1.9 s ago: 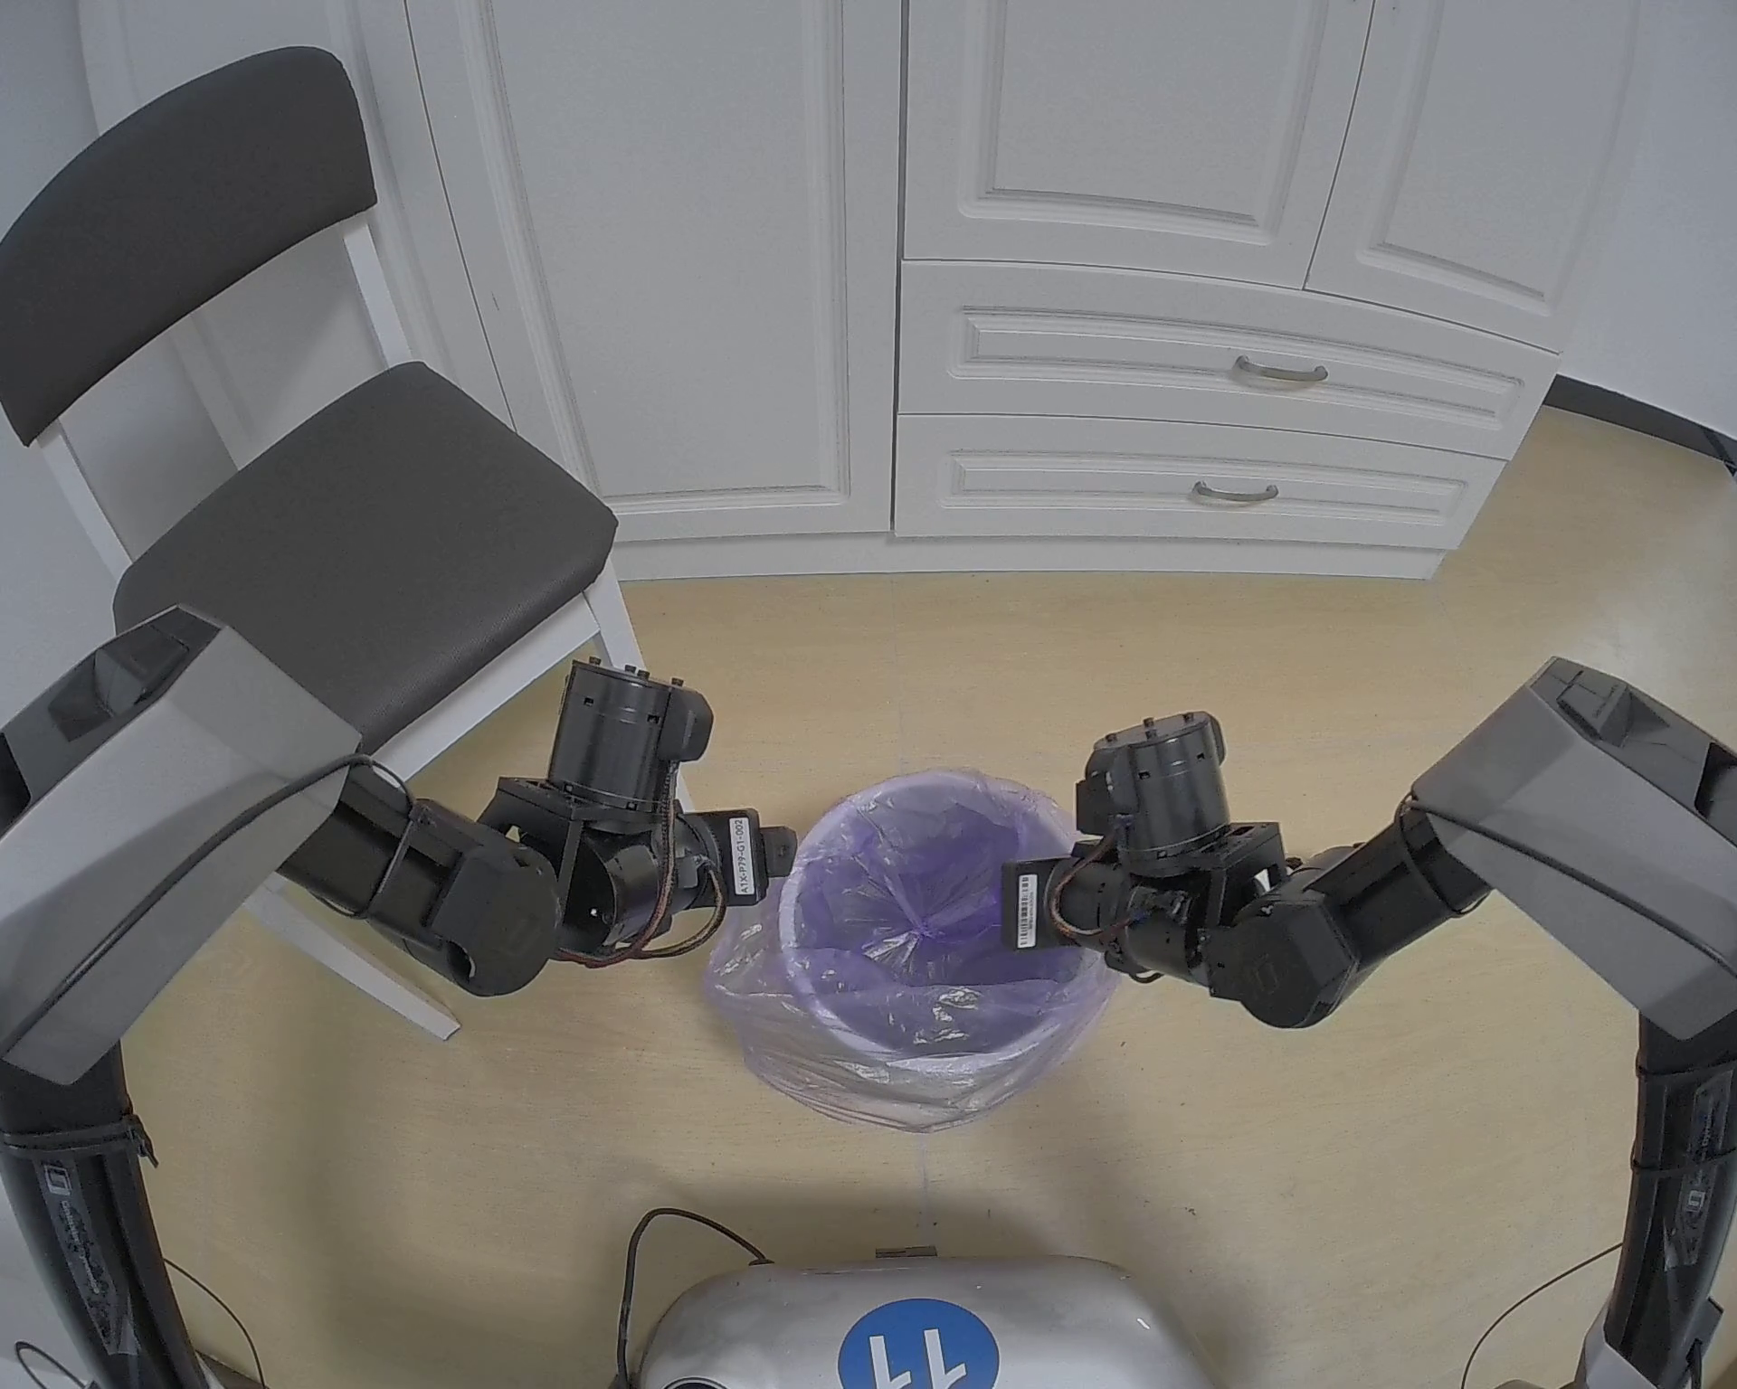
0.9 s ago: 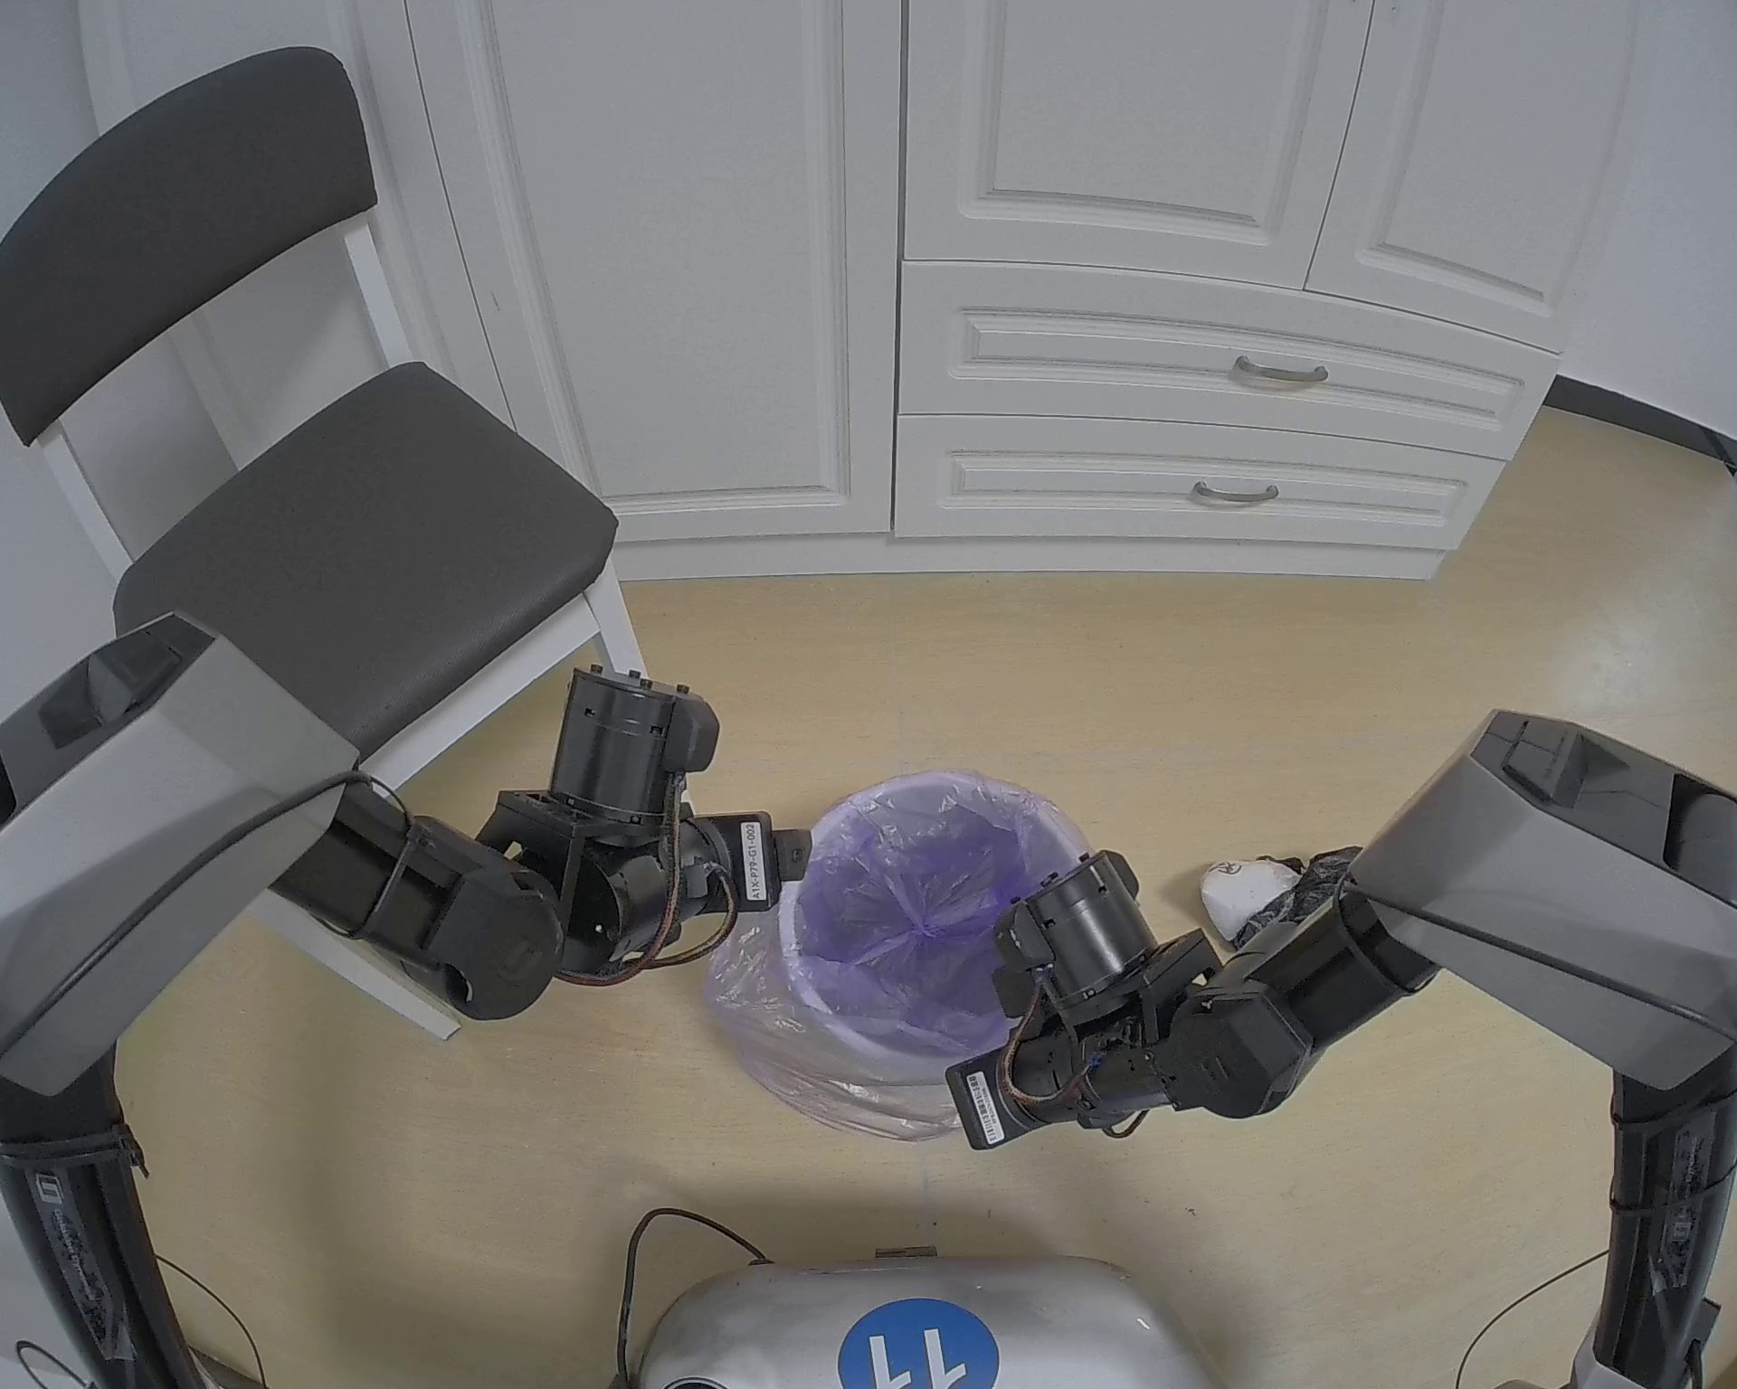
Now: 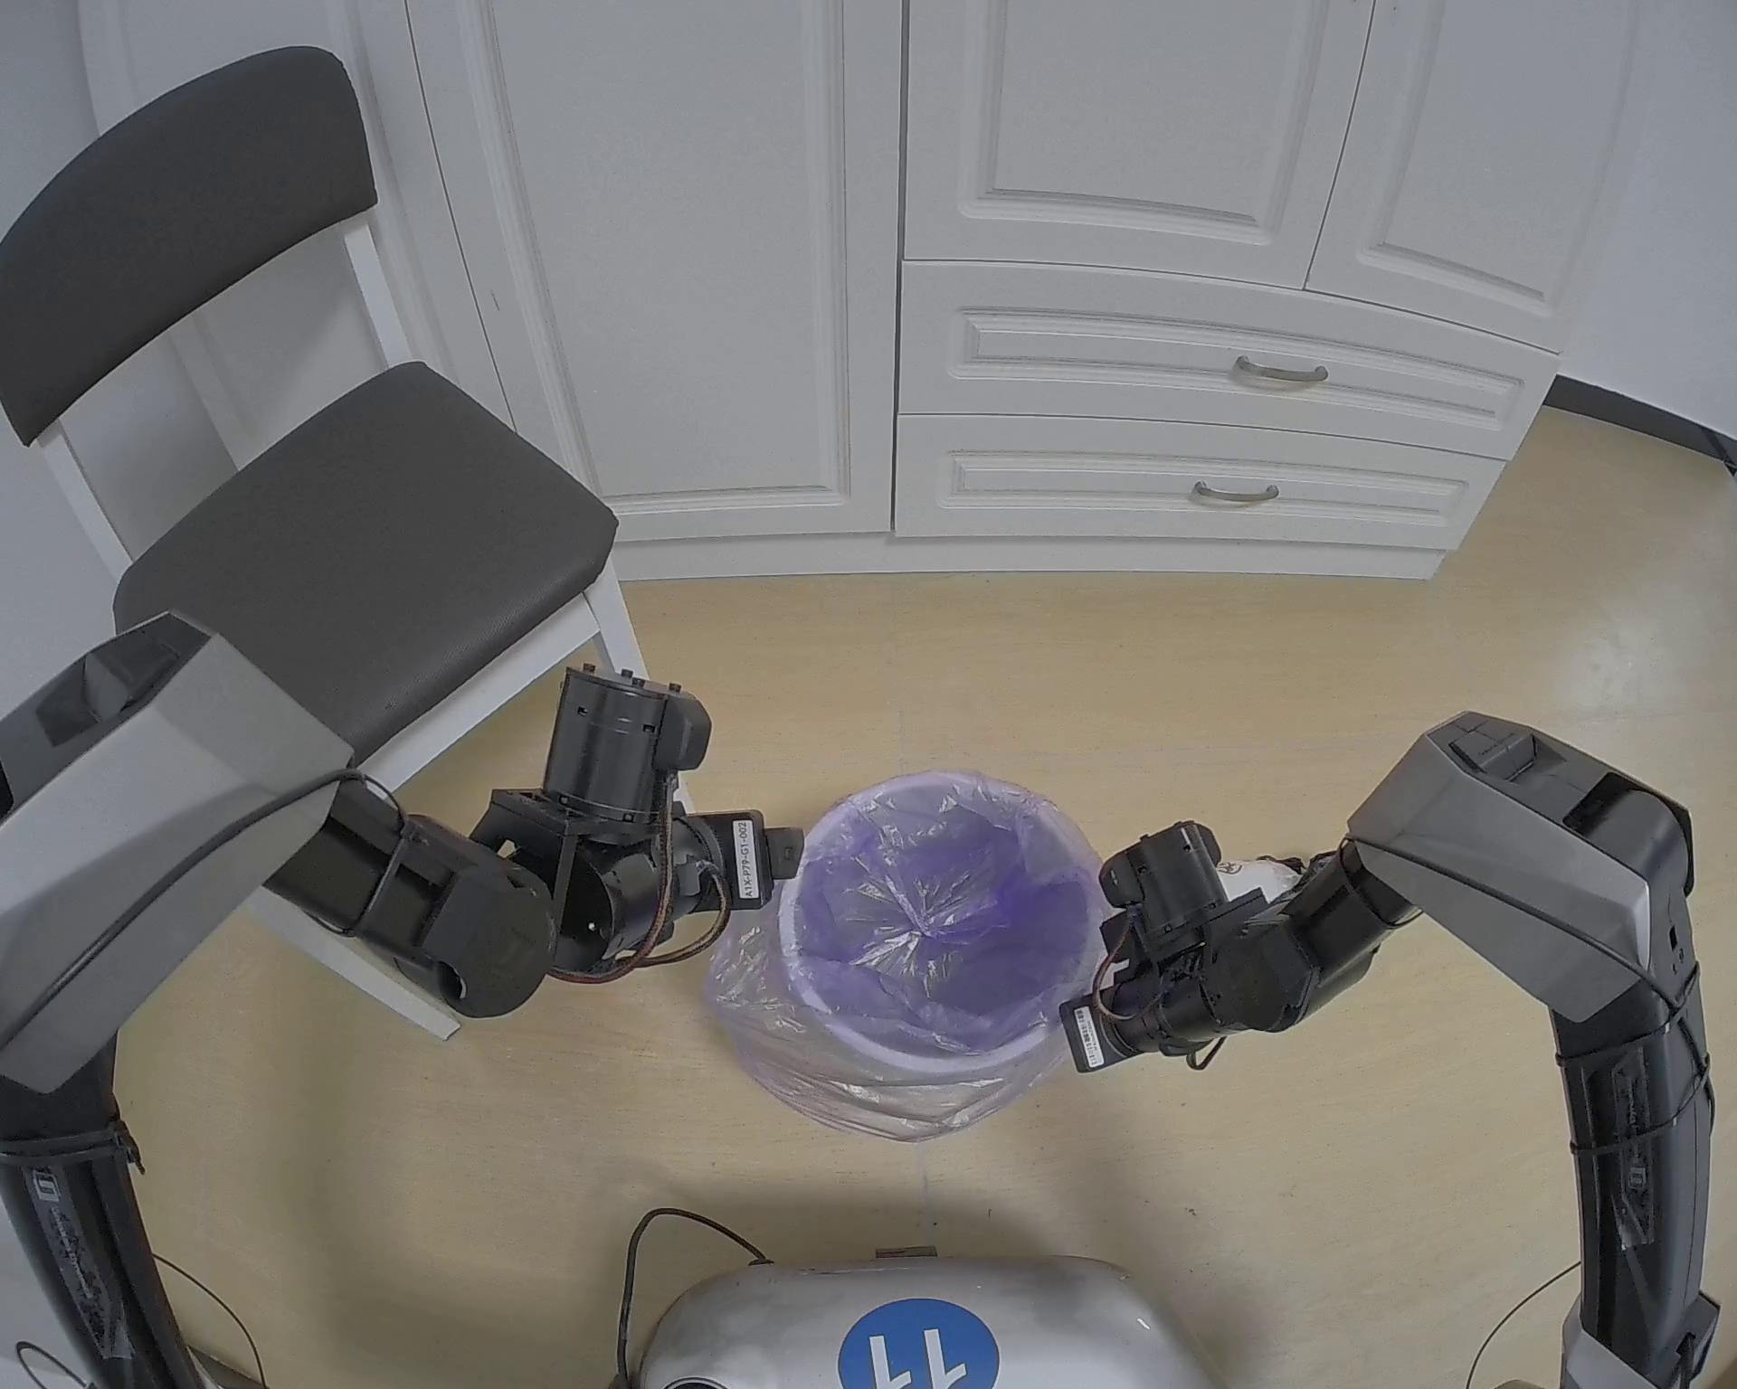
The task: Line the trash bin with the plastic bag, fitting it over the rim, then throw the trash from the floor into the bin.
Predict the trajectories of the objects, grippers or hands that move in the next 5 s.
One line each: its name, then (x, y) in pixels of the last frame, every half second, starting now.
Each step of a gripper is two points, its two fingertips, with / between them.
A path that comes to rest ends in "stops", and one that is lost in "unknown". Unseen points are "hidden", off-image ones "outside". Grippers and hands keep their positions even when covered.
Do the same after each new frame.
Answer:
robot's left gripper: (654, 852)/(793, 845) (646, 848)/(789, 848) (644, 847)/(788, 853) (644, 848)/(788, 854) (650, 835)/(793, 838) (647, 843)/(790, 847) (647, 836)/(789, 839) (644, 836)/(786, 838) (646, 846)/(788, 850) (647, 863)/(788, 869) (645, 880)/(785, 887)
robot's right gripper: (1092, 1030)/(1098, 1028) (1137, 1044)/(1143, 1041) (1106, 1120)/(1177, 1032) (999, 1117)/(1080, 1031) (1009, 1059)/(1081, 1001) (1076, 1022)/(1080, 1019) (1078, 985)/(1083, 982) (1088, 961)/(1092, 958) (1134, 1010)/(1138, 1007) (1101, 1047)/(1141, 1005) (1055, 1004)/(1120, 920)

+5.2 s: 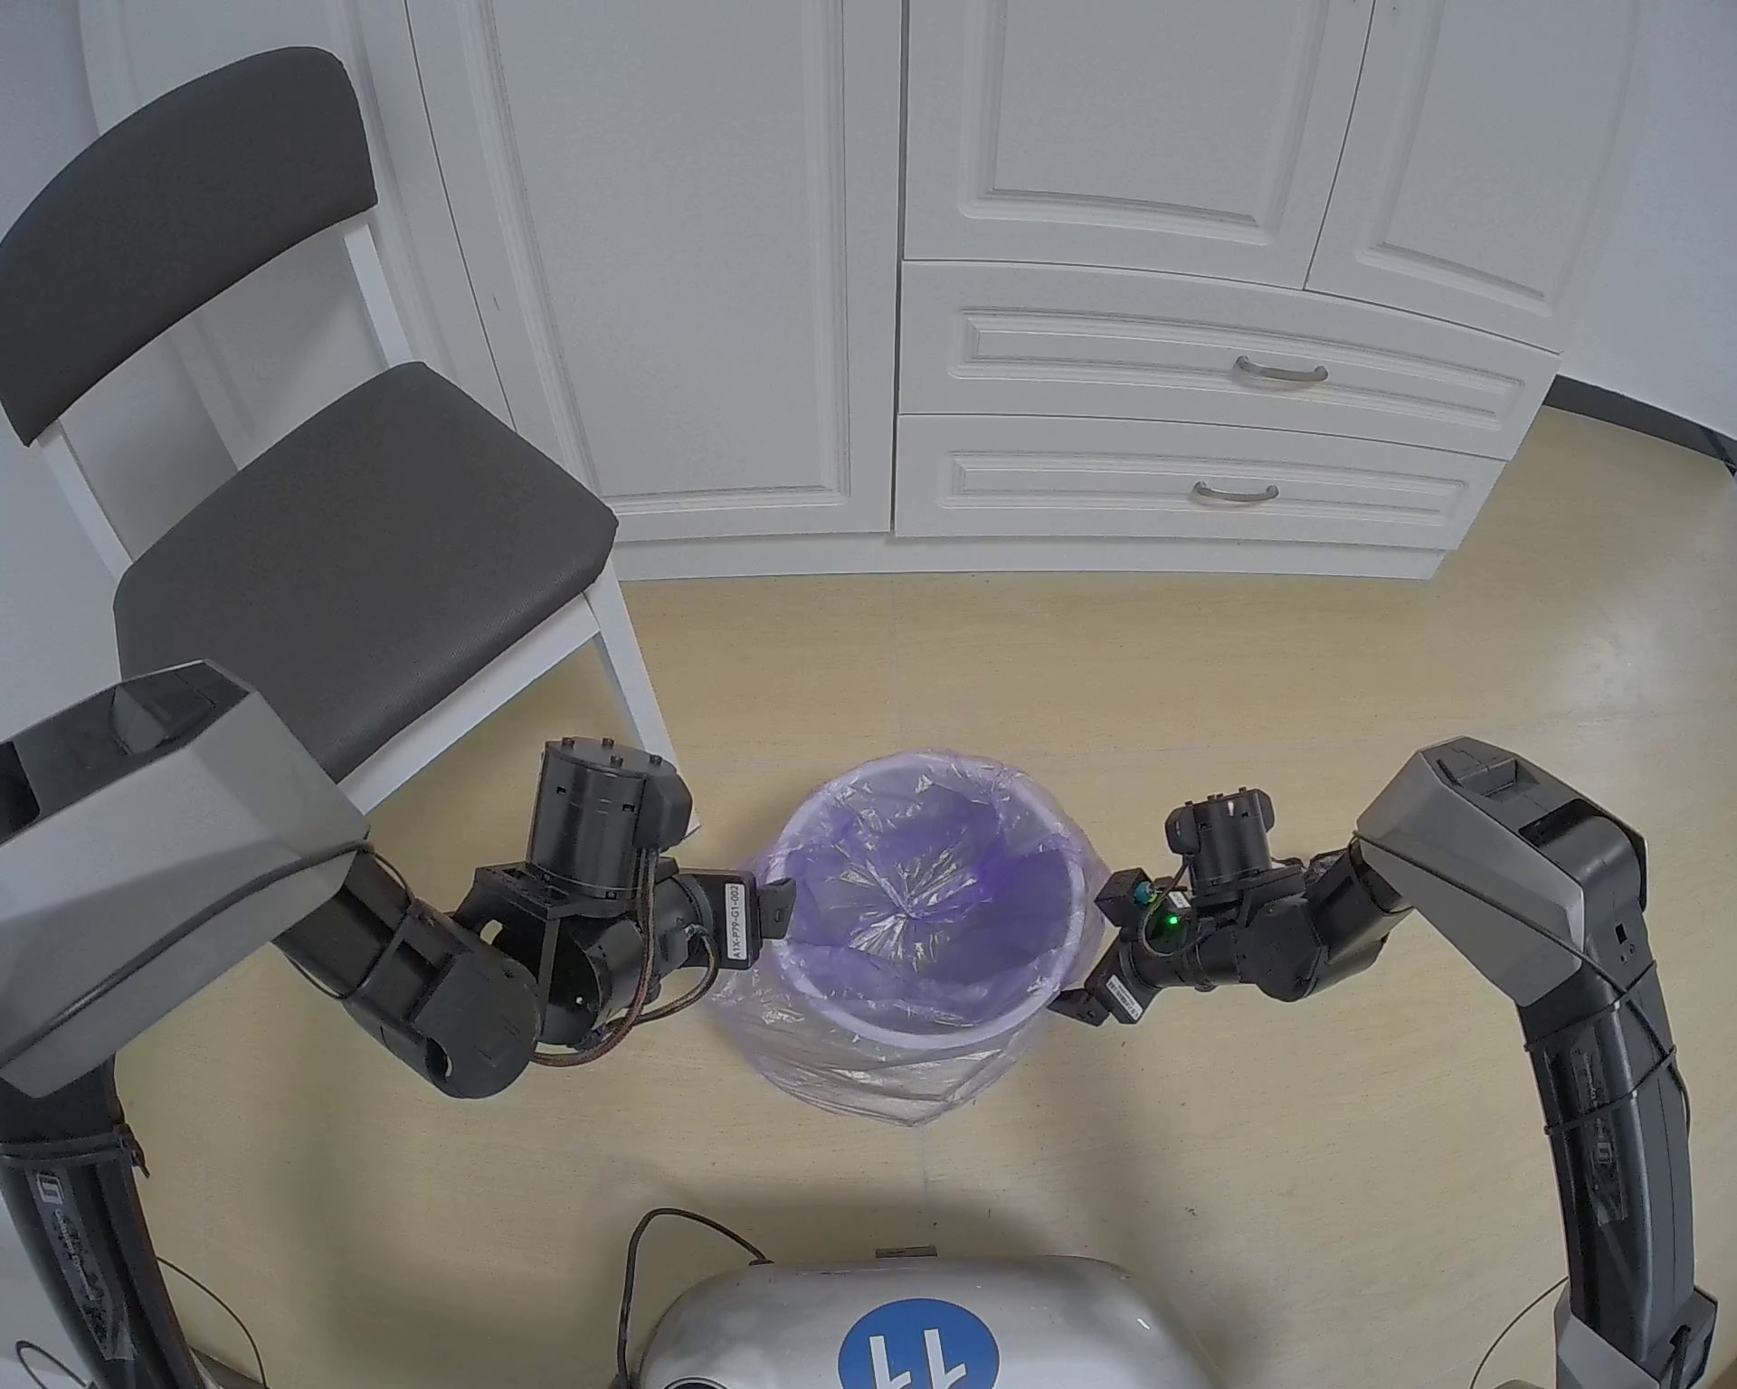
robot's left gripper: (646, 885)/(785, 893) (647, 890)/(786, 898) (652, 895)/(790, 904) (647, 900)/(786, 912) (612, 894)/(757, 907) (518, 873)/(665, 879) (524, 911)/(673, 925) (554, 989)/(696, 1038) (604, 1022)/(726, 1088) (646, 1045)/(753, 1114) (684, 1014)/(787, 1080)
robot's right gripper: (1048, 998)/(1108, 914) (1074, 924)/(1077, 920) (1080, 949)/(1083, 945) (1098, 1020)/(1152, 943) (1170, 977)/(1244, 906) (1178, 907)/(1274, 861) (1259, 933)/(1365, 898) (1305, 897)/(1413, 866) (1345, 865)/(1451, 840) stops

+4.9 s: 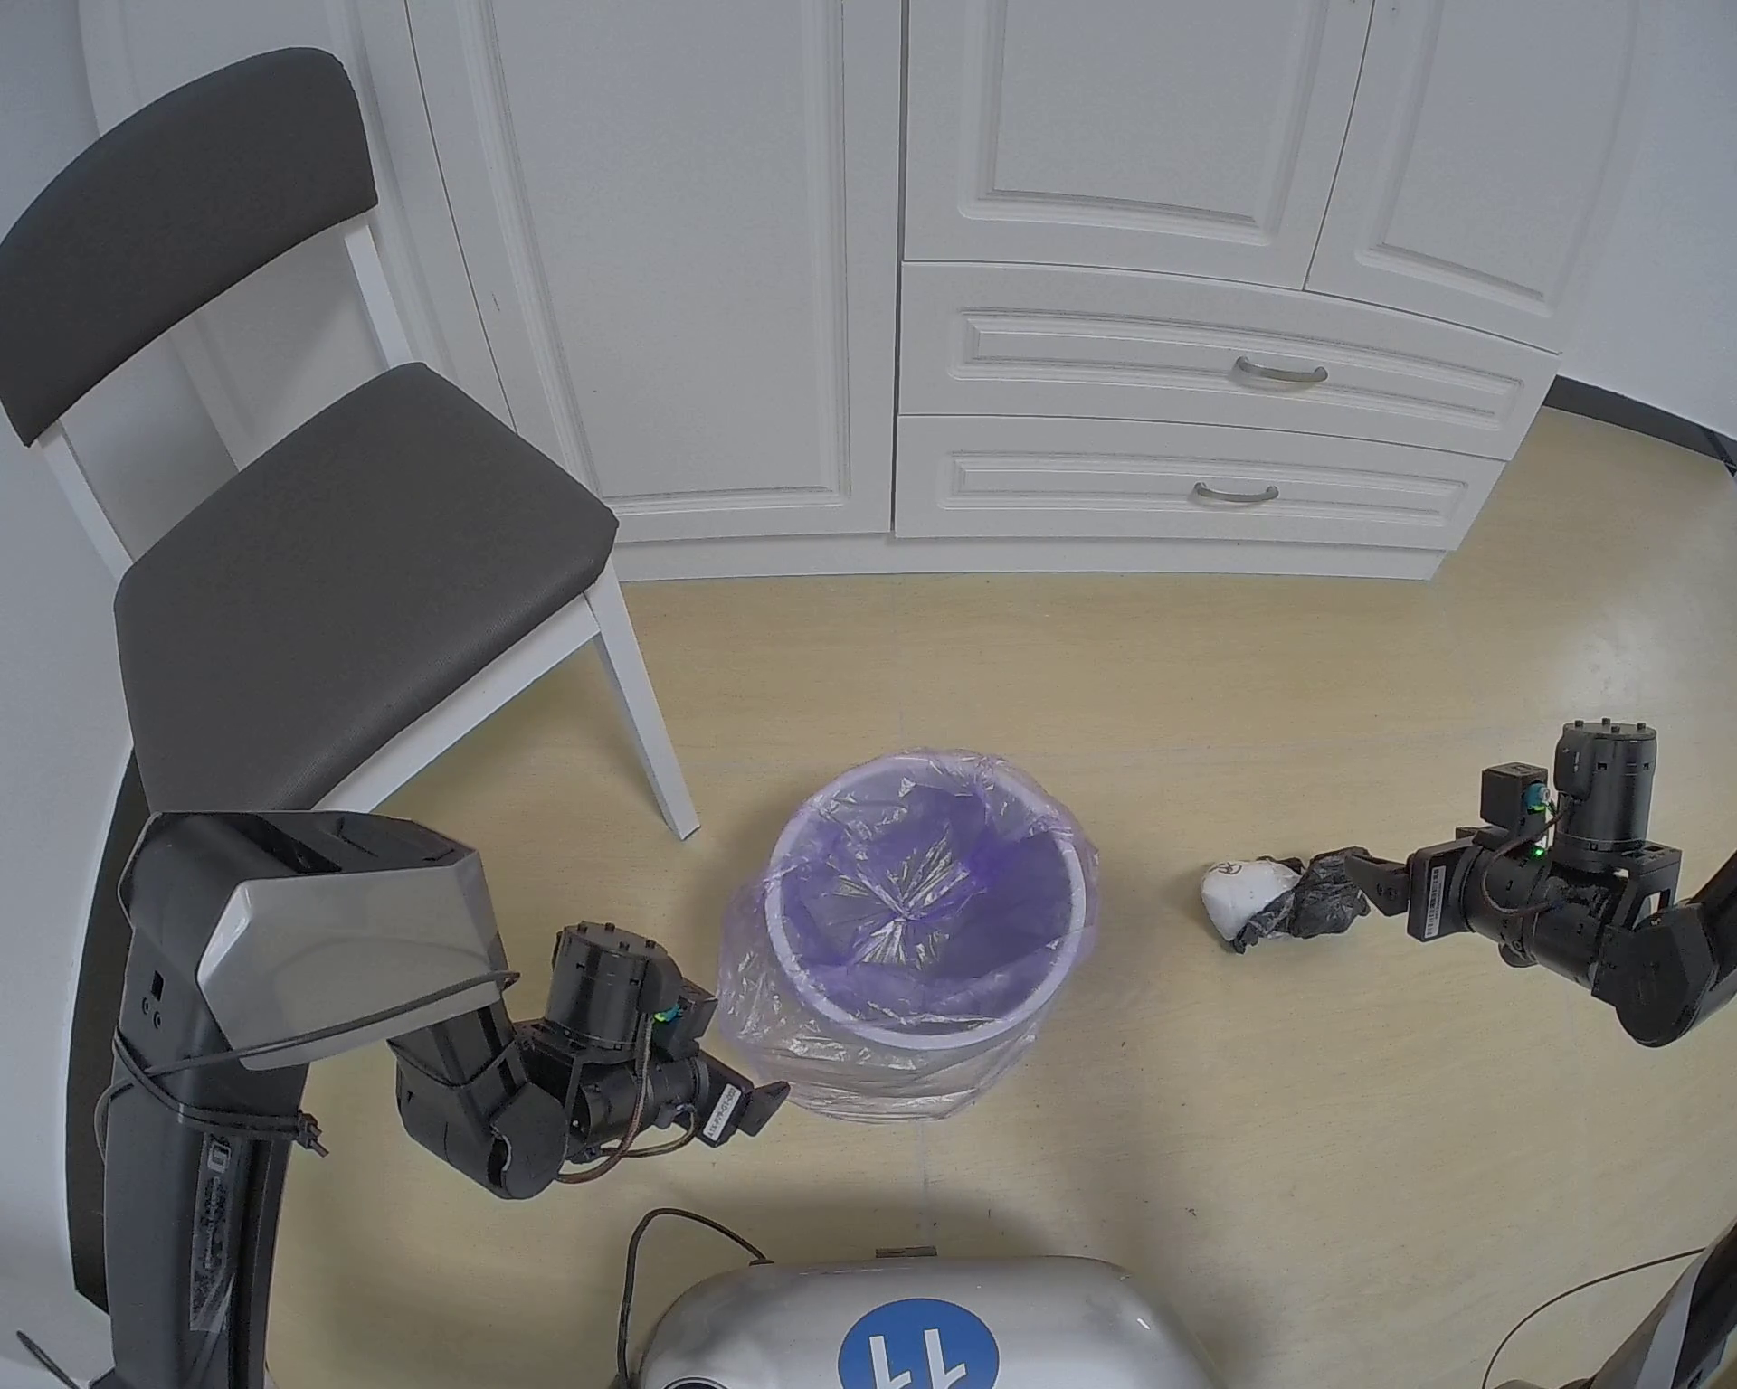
robot's left gripper: (676, 1026)/(780, 1092) (714, 984)/(813, 1047) (759, 968)/(813, 1002) (770, 979)/(775, 982) (764, 936)/(769, 939) (755, 910)/(760, 913) (759, 916)/(764, 918) (744, 916)/(784, 939) (663, 923)/(750, 979) (595, 919)/(697, 986) (576, 905)/(698, 974)
robot's right gripper: (1354, 862)/(1458, 837) (1355, 865)/(1459, 842) (1353, 877)/(1456, 854) (1348, 891)/(1451, 865) (1341, 905)/(1443, 879) (1338, 912)/(1440, 885) (1335, 917)/(1436, 890) (1334, 921)/(1436, 894) (1337, 924)/(1438, 896) (1348, 923)/(1450, 890) (1365, 923)/(1468, 875)

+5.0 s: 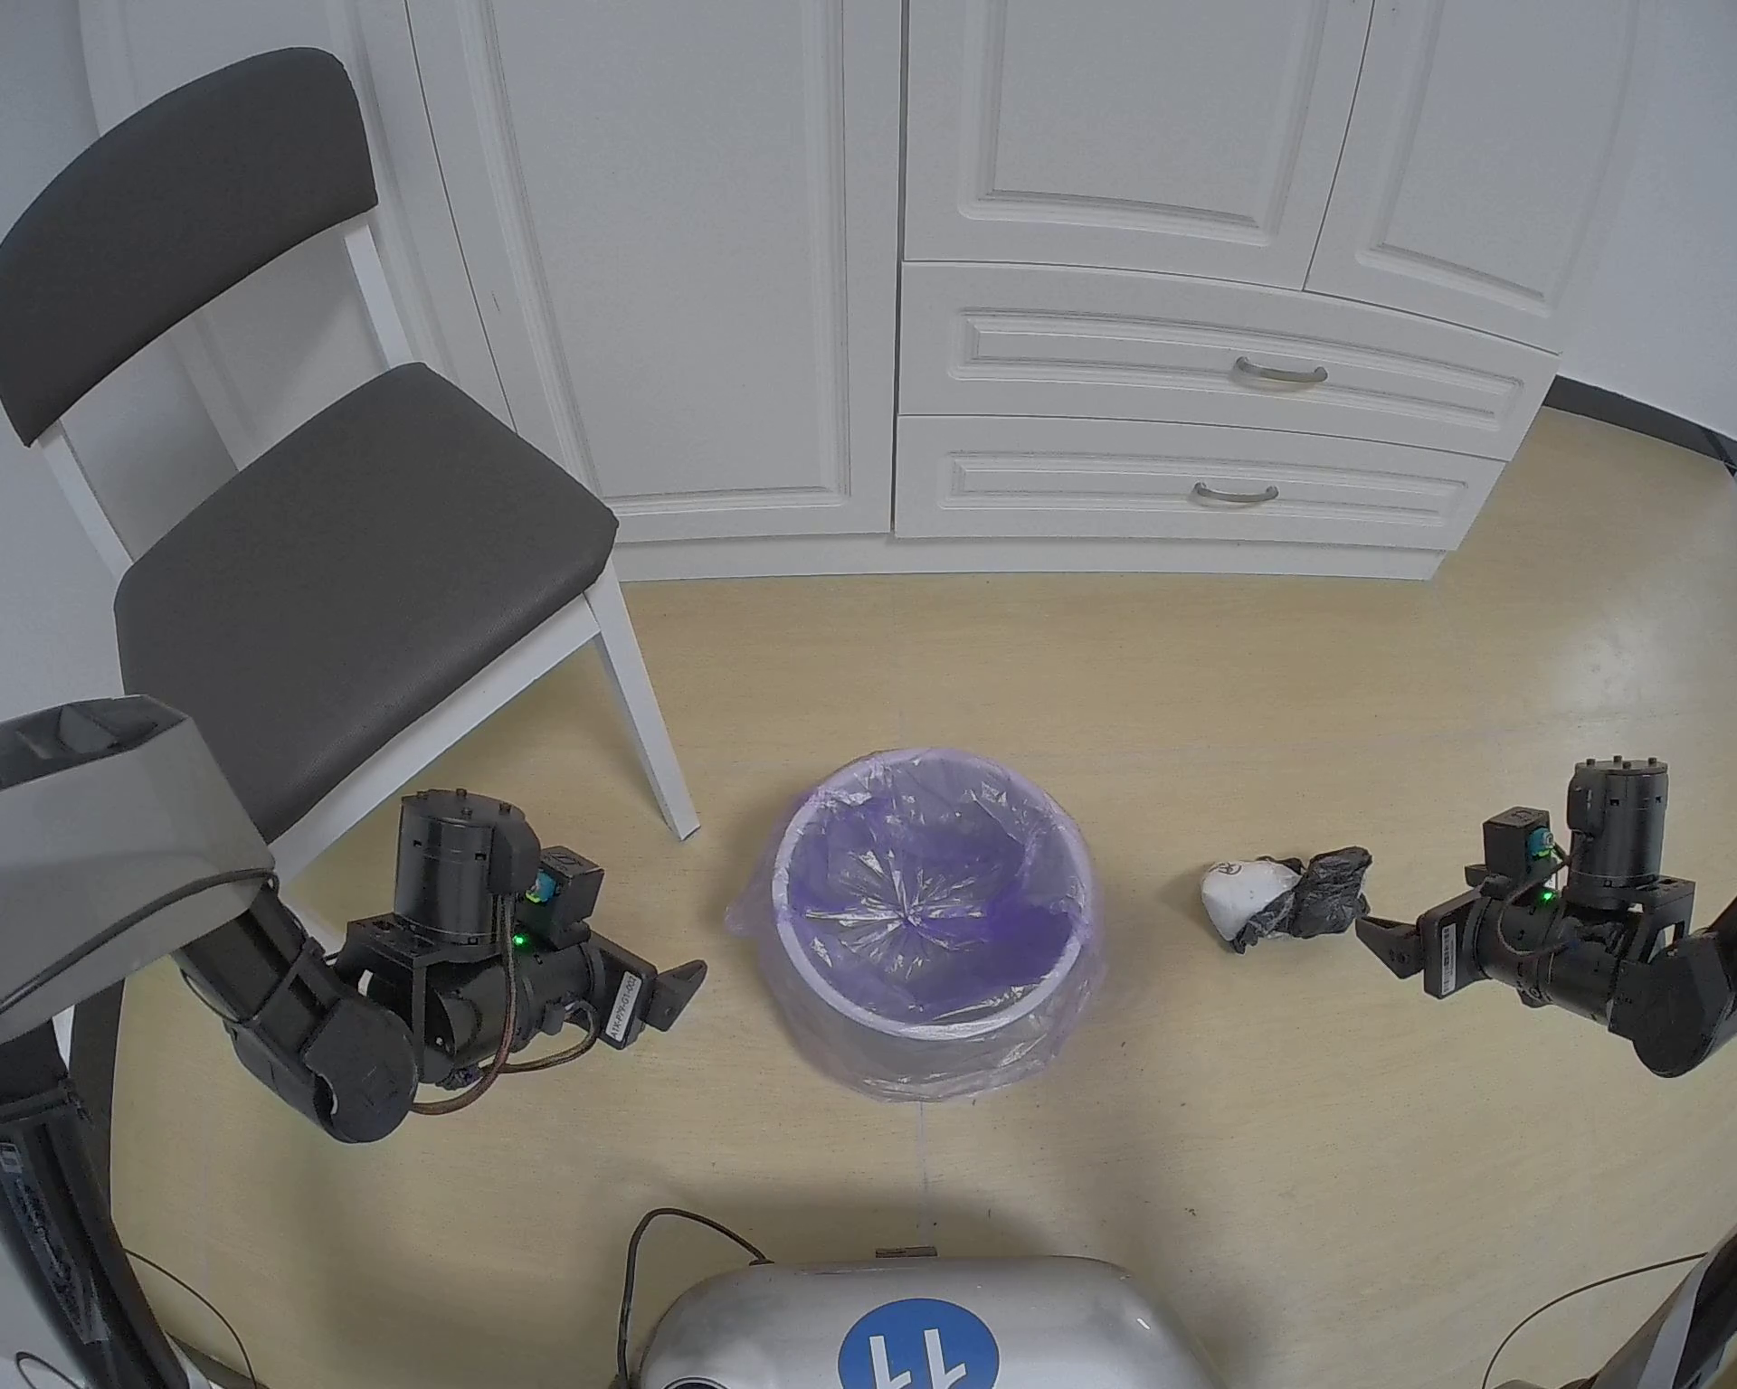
robot's left gripper: (576, 905)/(698, 974) (576, 850)/(707, 909) (575, 826)/(716, 879) (533, 802)/(683, 852) (480, 788)/(636, 817) (394, 829)/(554, 857) (347, 823)/(509, 856) (340, 826)/(502, 862) (338, 828)/(501, 865) (332, 820)/(495, 859) (324, 817)/(489, 861)
robot's right gripper: (1365, 923)/(1468, 875) (1374, 884)/(1478, 837) (1379, 810)/(1484, 779) (1325, 851)/(1432, 830) (1376, 855)/(1490, 797) (1395, 820)/(1508, 783) (1391, 864)/(1500, 835) (1388, 880)/(1494, 849) (1393, 876)/(1492, 856) (1378, 846)/(1475, 839) (1317, 770)/(1406, 774)

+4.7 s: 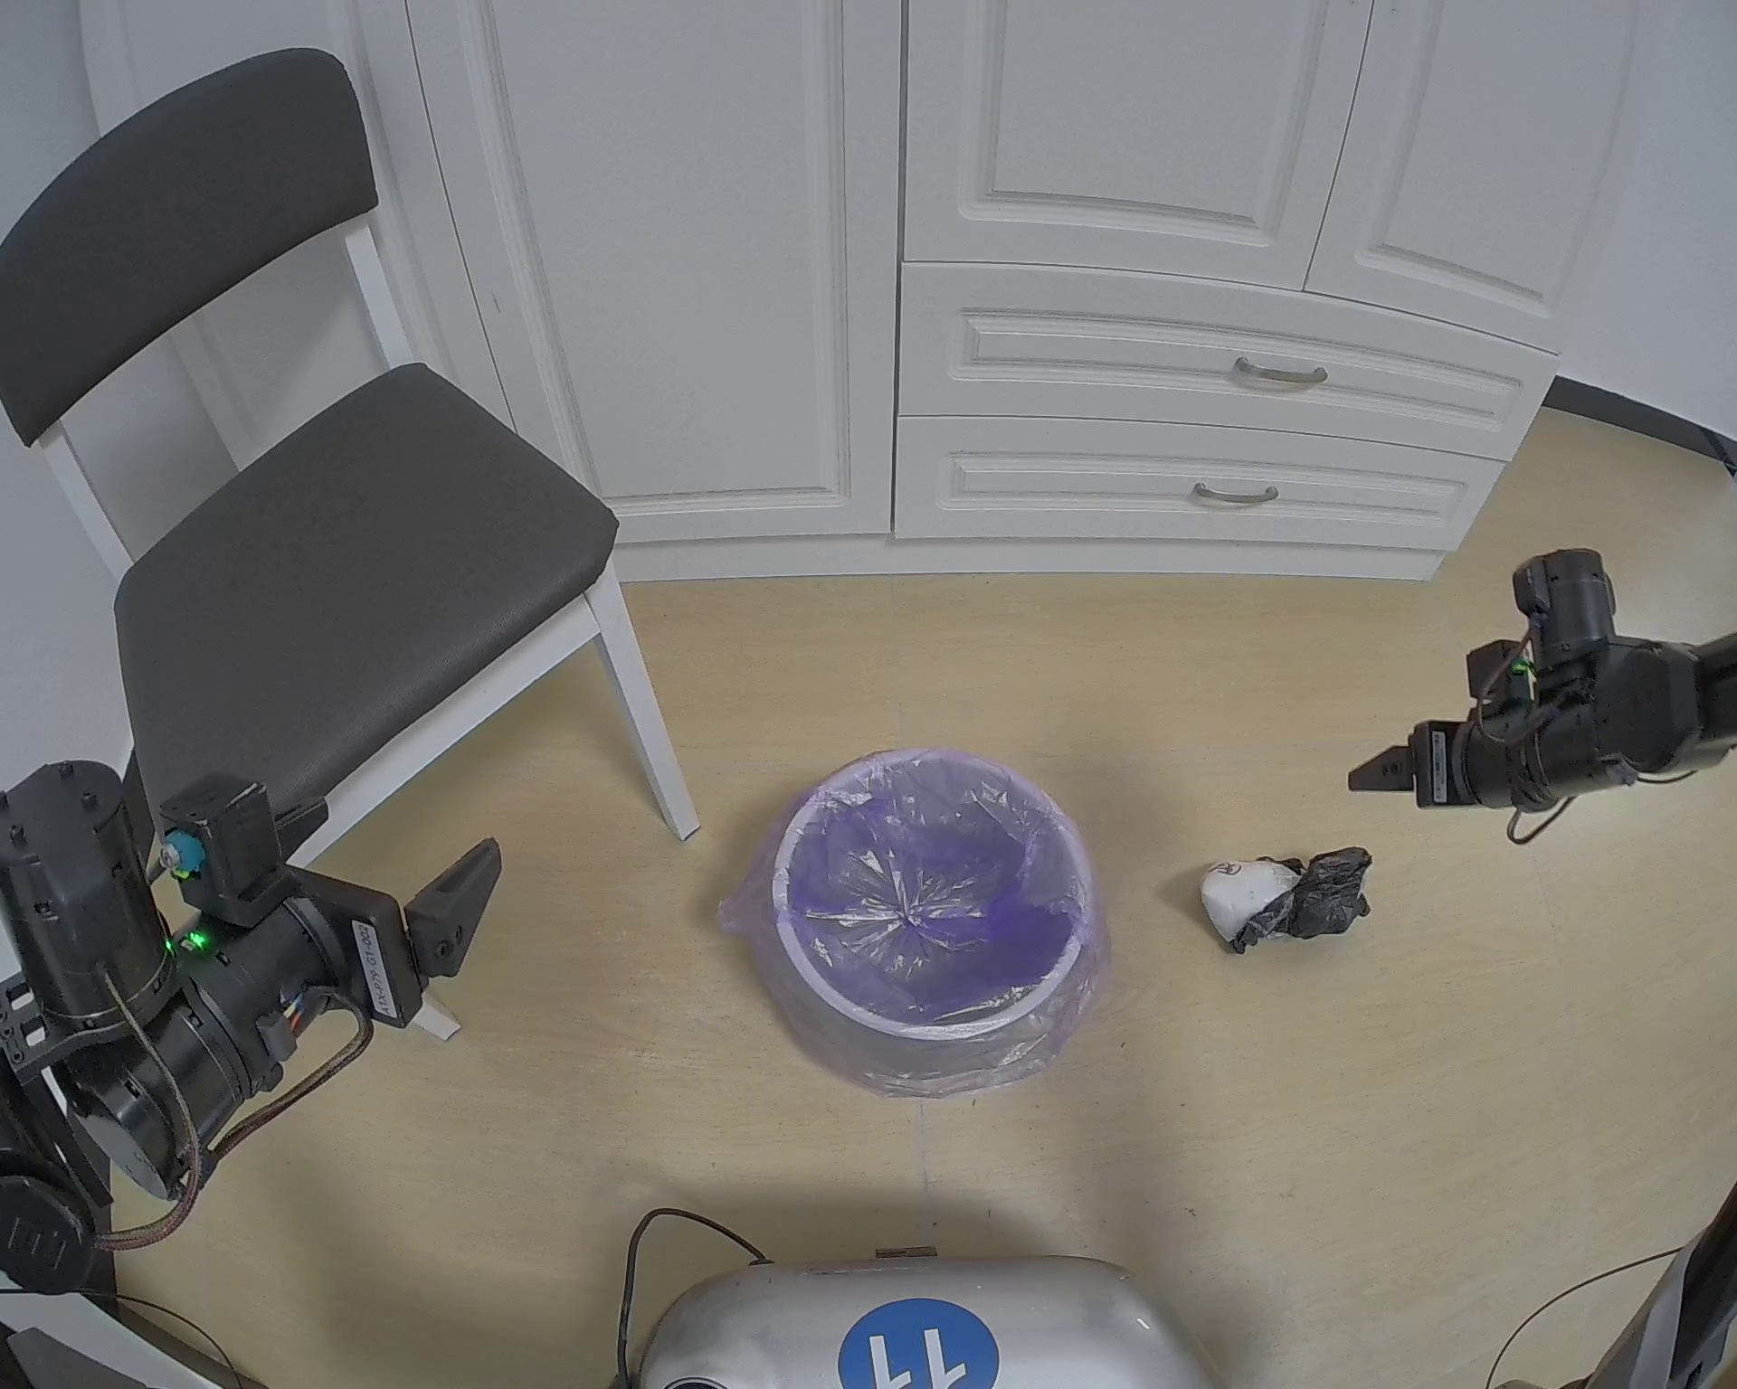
crumpled black and white trash: (1284, 898) (1284, 898) (1284, 898) (1284, 898) (1281, 897) (1275, 893) (1299, 881) (1323, 863) (1334, 822) (1310, 779) (1252, 788)
robot's left gripper: (329, 820)/(492, 859) (326, 819)/(491, 873) (327, 830)/(492, 889) (330, 831)/(494, 890) (330, 831)/(495, 891) (330, 831)/(495, 891) (324, 829)/(490, 888) (293, 796)/(461, 856) (284, 791)/(452, 849) (278, 783)/(446, 840) (275, 777)/(443, 834)
robot's right gripper: (1357, 782)/(1452, 782) (1309, 798)/(1394, 804) (1313, 862)/(1392, 871) (1293, 881)/(1369, 903) (1275, 872)/(1350, 893) (1303, 888)/(1312, 890) (1322, 886)/(1327, 888) (1373, 852)/(1378, 854) (1381, 797)/(1386, 798) (1366, 753)/(1372, 752) (1310, 761)/(1316, 759)

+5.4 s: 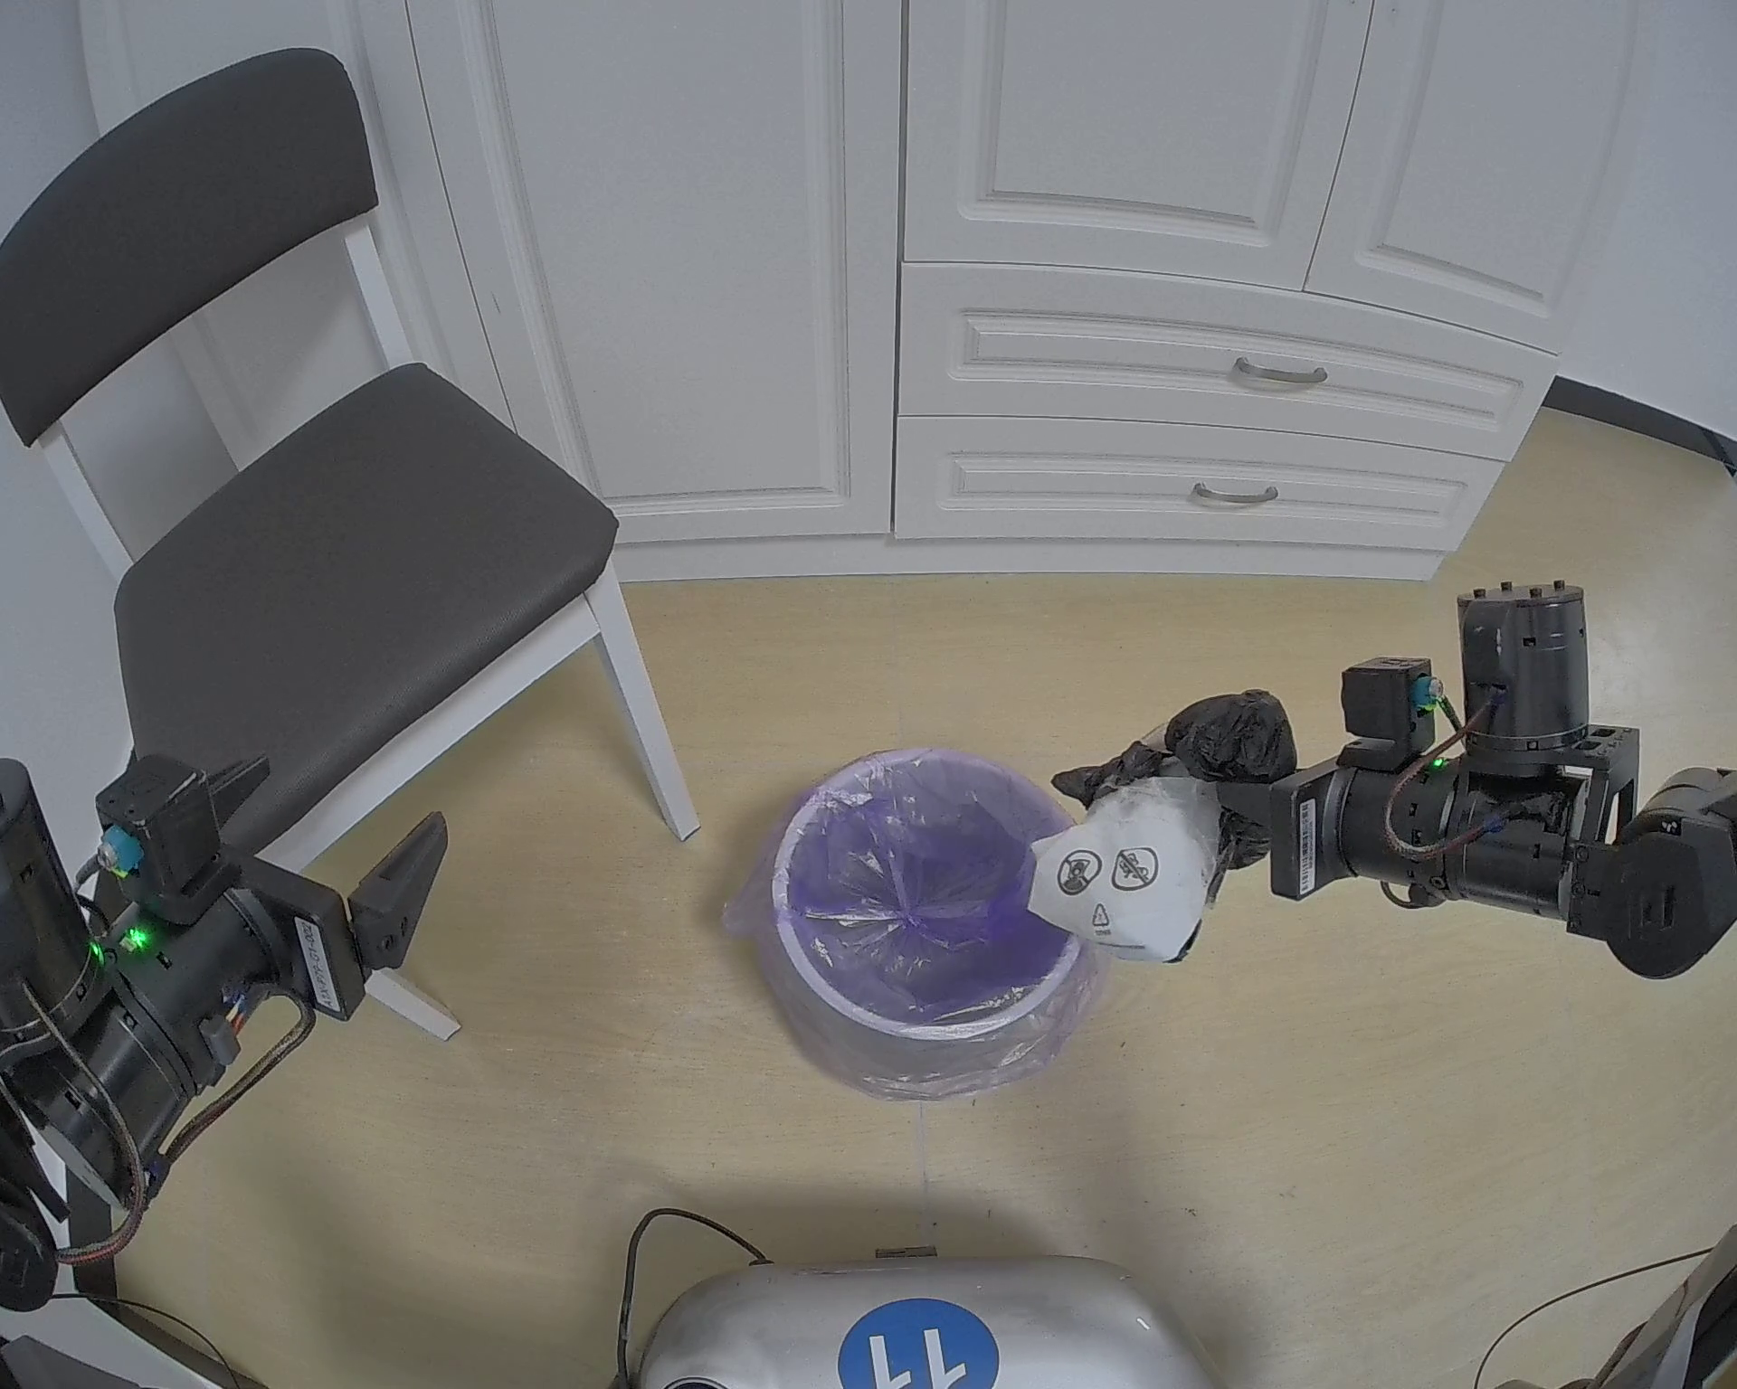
crumpled black and white trash: (1156, 825) (1075, 814) (937, 847) (920, 899) (932, 922) (939, 920) stops
robot's left gripper: (270, 775)/(439, 833) (269, 774)/(438, 833) (269, 773)/(438, 834) (270, 781)/(438, 845) (268, 781)/(437, 845) (268, 782)/(436, 846) (224, 781)/(389, 826) (57, 817)/(205, 855) outside/(20, 929) outside/(12, 1096) (55, 1155)/(176, 1210)
robot's right gripper: (1223, 791)/(1230, 788) (1136, 778)/(1145, 775) (982, 827)/(990, 825) (958, 876)/(967, 874) (930, 913)/(1008, 889) (910, 888)/(1037, 851) (1003, 788)/(1142, 761) (1359, 697)/(1485, 696) outside (1712, 1084)/outside (1636, 1162)/(1730, 1096)

